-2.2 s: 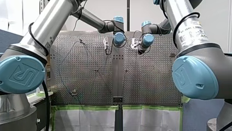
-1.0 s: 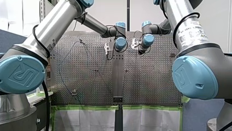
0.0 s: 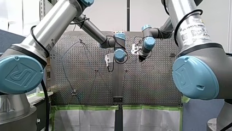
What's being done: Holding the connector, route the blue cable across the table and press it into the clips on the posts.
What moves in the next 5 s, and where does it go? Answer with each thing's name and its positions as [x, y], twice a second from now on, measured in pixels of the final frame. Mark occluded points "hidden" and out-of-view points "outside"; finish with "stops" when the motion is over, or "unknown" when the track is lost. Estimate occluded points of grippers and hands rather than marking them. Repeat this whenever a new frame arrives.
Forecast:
blue cable with connector: [95, 65] [96, 65] [97, 65] [99, 66] [100, 66] stops
robot's left gripper: [121, 58] [120, 63] [119, 70] [121, 74] [122, 71] [122, 73] [120, 73] [120, 72] [118, 71] [119, 72] [122, 70]
robot's right gripper: [140, 59] [142, 65] [142, 65] [143, 68] [145, 69] [144, 68] [144, 66] [146, 66] [149, 66] stops

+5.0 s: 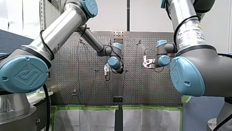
robot's left gripper: [122, 70] [126, 69] [135, 66] [136, 68] [136, 65] [136, 71] [135, 72] [135, 72] [136, 66] [136, 55] [135, 43]
robot's right gripper: [150, 66] [150, 66] [151, 66] [151, 66] [151, 66] [151, 66] [151, 66] [151, 66] [151, 61] [150, 51] [150, 41]

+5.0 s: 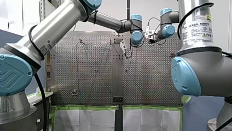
robot's left gripper: [135, 43] [136, 42] [135, 45] [133, 44] [135, 47] [135, 48] [136, 46] [137, 40] [129, 38] [131, 32] [132, 48]
robot's right gripper: [150, 41] [150, 39] [151, 38] [153, 38] stops

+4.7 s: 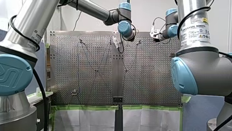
robot's left gripper: [132, 37] [132, 51] [131, 57] [129, 62] [126, 67] [123, 72] [119, 76] [115, 80] [111, 83] stops

